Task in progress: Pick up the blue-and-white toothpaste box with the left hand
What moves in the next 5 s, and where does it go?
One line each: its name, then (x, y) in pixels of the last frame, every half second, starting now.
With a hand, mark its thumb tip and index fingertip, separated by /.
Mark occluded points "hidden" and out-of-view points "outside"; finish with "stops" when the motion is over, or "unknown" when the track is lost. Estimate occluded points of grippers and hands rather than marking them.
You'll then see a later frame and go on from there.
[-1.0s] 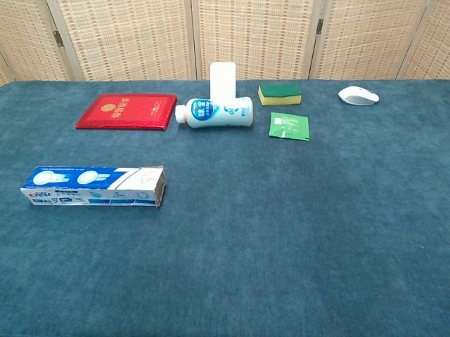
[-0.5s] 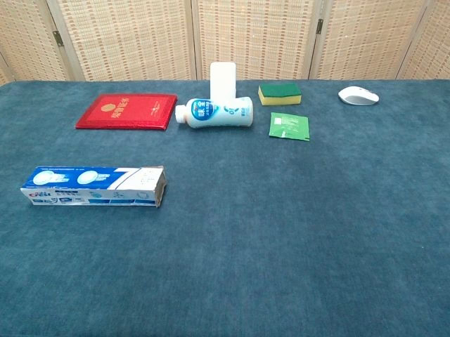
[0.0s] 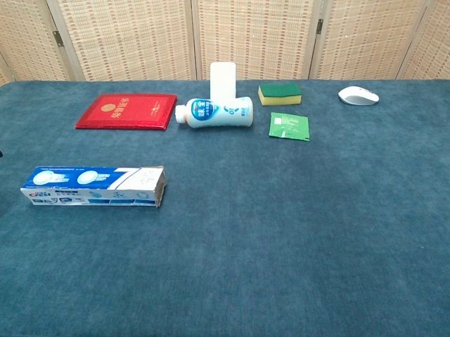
blue-and-white toothpaste box: (95, 186) (95, 186) (97, 187) (97, 187) (95, 187) (94, 180) (98, 165) (95, 132) (63, 78) (68, 71) (110, 130)
toothpaste tube: hidden hidden hidden hidden hidden hidden (145, 179) (155, 173) (157, 170) (156, 173) (155, 173)
left robot hand: (0, 200)/(1, 155) (0, 194)/(26, 149) (31, 208)/(52, 166) (42, 204)/(59, 167) (45, 199)/(57, 169) (44, 186)/(55, 160) (46, 158)/(59, 132) (41, 117)/(61, 89) (9, 59)/(34, 29) (9, 50)/(32, 20) (53, 122)/(69, 91)

